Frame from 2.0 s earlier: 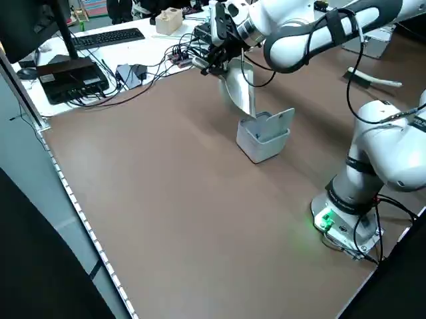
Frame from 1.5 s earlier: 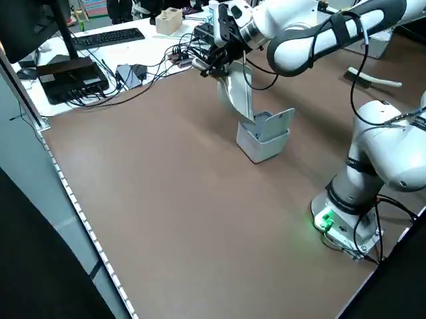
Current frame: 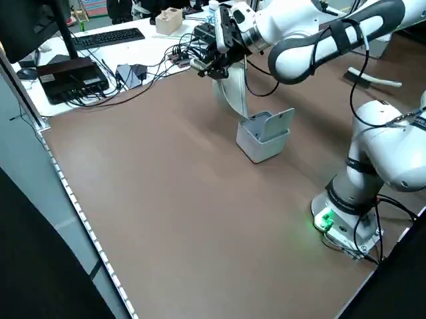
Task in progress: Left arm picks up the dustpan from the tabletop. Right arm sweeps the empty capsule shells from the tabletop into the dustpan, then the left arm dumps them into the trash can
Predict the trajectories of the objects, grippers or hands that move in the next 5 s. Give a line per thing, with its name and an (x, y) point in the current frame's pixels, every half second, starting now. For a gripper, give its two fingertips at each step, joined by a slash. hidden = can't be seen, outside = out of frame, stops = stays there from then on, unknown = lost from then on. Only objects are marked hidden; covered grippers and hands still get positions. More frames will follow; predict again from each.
pale green dustpan: (228, 85) (227, 86) (226, 87) (227, 87) (229, 87) (231, 88) (233, 88) (234, 89) (235, 90) (234, 89) (230, 84)
black robot gripper: (199, 75)/(203, 68) (200, 76)/(204, 68) (200, 76)/(204, 68) (201, 75)/(205, 67) (204, 71)/(208, 64) (206, 69)/(210, 62) (206, 70)/(210, 63) (207, 71)/(211, 63) (208, 72)/(212, 65) (204, 75)/(207, 67) (194, 77)/(197, 70)

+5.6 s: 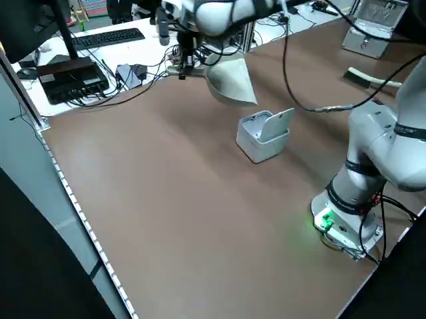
pale green dustpan: (224, 78) (215, 86) (206, 94) (197, 102) (193, 112) (191, 119) stops
black robot gripper: (182, 79)/(184, 72) (175, 92)/(177, 85) (169, 104)/(169, 97) (162, 116)/(162, 109) (161, 124)/(160, 116) (160, 127)/(156, 119) (160, 127)/(151, 115) (167, 92)/(165, 79) (179, 64)/(184, 51) (194, 46)/(206, 36) (210, 28)/(228, 20)

